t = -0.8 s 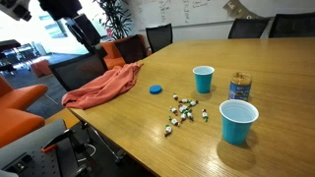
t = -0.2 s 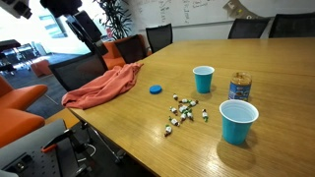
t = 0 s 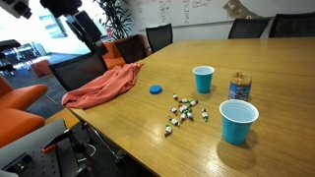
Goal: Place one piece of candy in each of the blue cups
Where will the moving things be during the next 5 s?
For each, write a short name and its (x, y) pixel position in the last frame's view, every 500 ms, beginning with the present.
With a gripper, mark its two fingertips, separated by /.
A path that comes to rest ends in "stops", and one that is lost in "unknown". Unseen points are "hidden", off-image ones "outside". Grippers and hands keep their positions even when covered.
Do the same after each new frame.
wrapped candy: (174, 121) (174, 121) (174, 121) (174, 121) (174, 121) (174, 121) (174, 121) (174, 122) (174, 122) (175, 120) (182, 103)
gripper: (106, 53)/(96, 51) (106, 52)/(96, 50) (110, 55)/(100, 52) (129, 61)/(119, 56) (159, 93)/(148, 84) (176, 115)/(165, 103) (176, 116)/(166, 105) (177, 122)/(168, 109) (177, 127)/(170, 116) (176, 122)/(174, 119) (182, 104)/(181, 103)

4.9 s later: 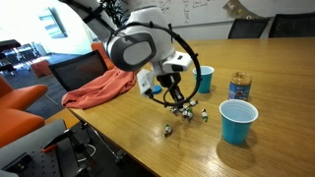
wrapped candy: (179, 106) (207, 84) (226, 94) hidden hidden hidden hidden hidden hidden hidden hidden
wrapped candy: (174, 111) (174, 111) (174, 111) (174, 111) (174, 111) (174, 111) (174, 111) (174, 111) (176, 109) (180, 92) (189, 63)
gripper: (181, 108)/(179, 106) (208, 85)/(207, 82) (236, 95)/(234, 92) (236, 102)/(231, 93) (207, 92)/(198, 77) (178, 100)/(171, 88) (175, 112)/(169, 101) (179, 117)/(173, 106) (179, 114)/(176, 110) (181, 100)/(180, 99) (189, 62)/(187, 60)

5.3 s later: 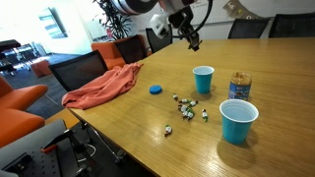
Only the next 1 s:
wrapped candy: (195, 46) (202, 51) (203, 64)
gripper: (197, 49)/(195, 48) (204, 55)/(203, 53) (204, 68)/(201, 64)

